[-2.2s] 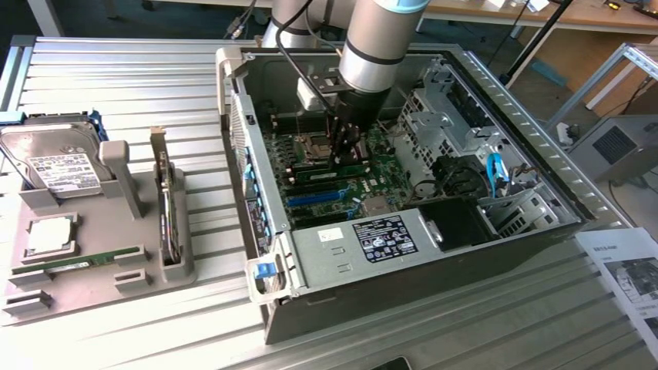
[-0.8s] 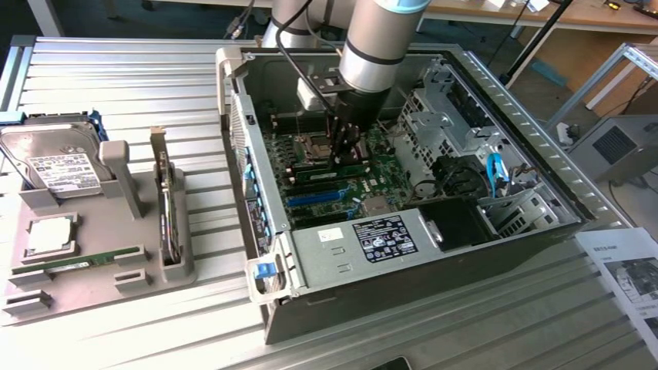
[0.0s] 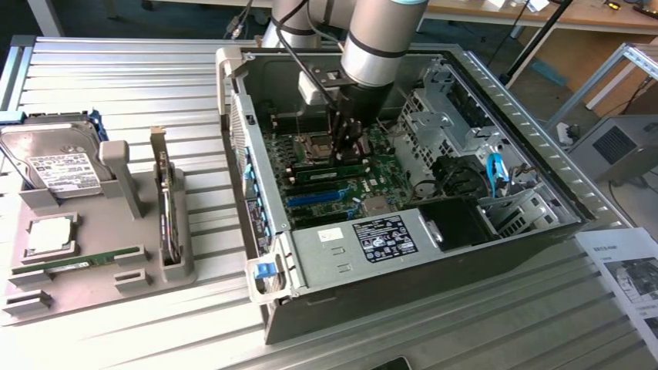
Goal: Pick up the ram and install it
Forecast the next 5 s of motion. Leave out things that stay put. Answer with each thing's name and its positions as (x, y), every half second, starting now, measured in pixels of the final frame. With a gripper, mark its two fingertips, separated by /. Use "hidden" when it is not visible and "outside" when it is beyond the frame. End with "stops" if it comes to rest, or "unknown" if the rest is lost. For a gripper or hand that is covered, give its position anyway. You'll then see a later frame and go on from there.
gripper: (338, 162)/(338, 162) (337, 162)/(337, 162) (333, 163)/(333, 163) (331, 163)/(331, 163) (327, 163)/(327, 164) (323, 164)/(323, 164) (318, 165)/(318, 165) (314, 165)/(315, 165) stops

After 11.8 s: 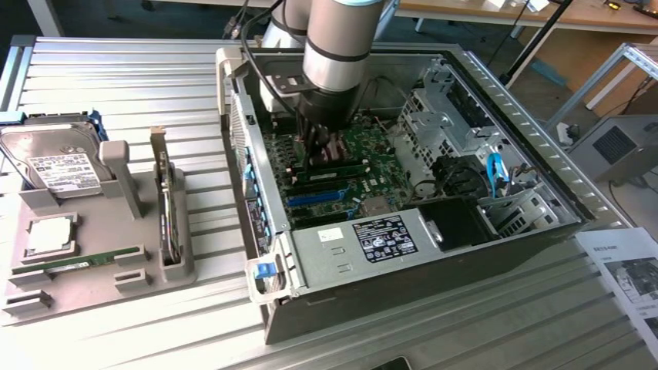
gripper: (314, 167)/(314, 168) (314, 164)/(315, 165) (315, 161)/(315, 161) (316, 157)/(316, 157) (317, 152)/(318, 152) (318, 148)/(319, 148) (319, 145)/(319, 145) (319, 145)/(319, 145) (321, 144)/(321, 145) (326, 144)/(326, 144) (331, 143)/(331, 143)

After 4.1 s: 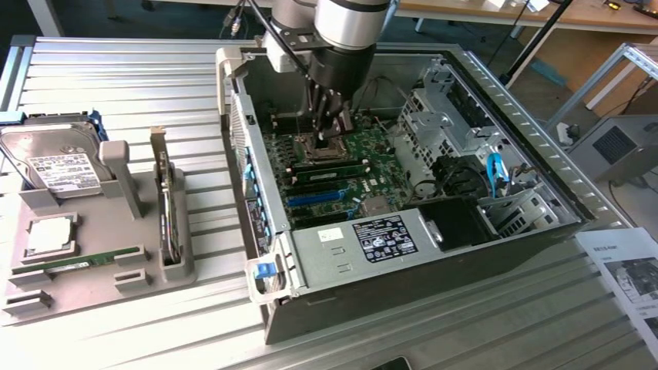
gripper: (322, 144)/(322, 145) (327, 144)/(327, 144) (333, 143)/(333, 143) (336, 143)/(336, 143) (336, 142)/(336, 142) (337, 137)/(338, 137) (340, 129)/(340, 130) (342, 123)/(342, 123) (343, 117)/(344, 117) stops

